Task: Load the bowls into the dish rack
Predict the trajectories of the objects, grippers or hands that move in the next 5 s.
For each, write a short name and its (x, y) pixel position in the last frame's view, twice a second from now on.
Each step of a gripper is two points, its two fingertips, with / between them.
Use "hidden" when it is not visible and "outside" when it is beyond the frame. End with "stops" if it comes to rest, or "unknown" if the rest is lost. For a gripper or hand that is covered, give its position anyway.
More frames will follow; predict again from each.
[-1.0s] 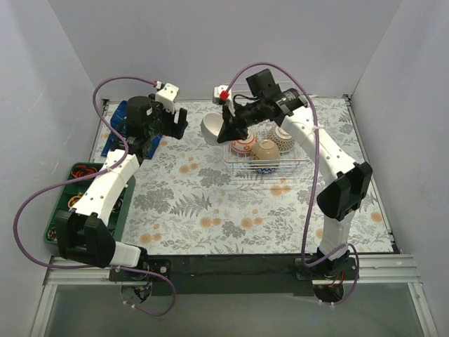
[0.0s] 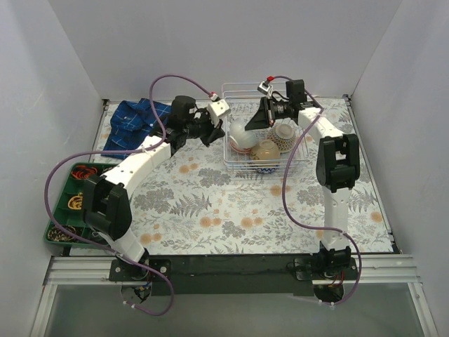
robot's left gripper: (224, 133)/(225, 134) (234, 142)/(235, 144) (236, 143)/(236, 144) (237, 145)/(237, 146) (234, 144)/(235, 145) (234, 145)/(234, 146) (225, 130)/(225, 131) (225, 140)/(226, 141) (231, 144)/(231, 146) (235, 142)/(236, 143) (237, 142)/(238, 143)
robot's right gripper: (244, 128)/(244, 128) (243, 127)/(243, 127) (243, 126)/(243, 126) (242, 126)/(242, 126) (239, 127)/(239, 127) (239, 128)/(239, 128) (239, 130)/(239, 130) (238, 129)/(238, 129) (238, 128)/(238, 128) (238, 128)/(237, 129) (247, 117)/(245, 119)

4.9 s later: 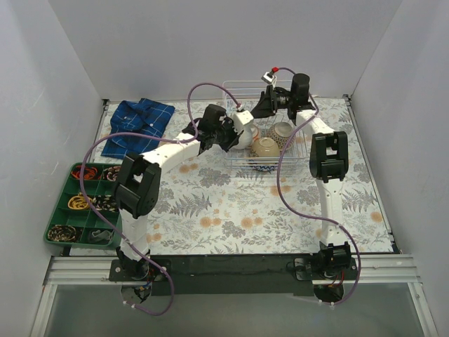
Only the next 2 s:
robot's left gripper: (237, 142)/(238, 143) (245, 132)/(245, 133) (250, 128)/(252, 130) (209, 90)/(233, 108) (165, 95)/(192, 103)
robot's right gripper: (249, 115)/(246, 117) (255, 113)/(252, 114) (263, 108)/(261, 109) (246, 95)/(240, 86) (248, 66)/(265, 58)

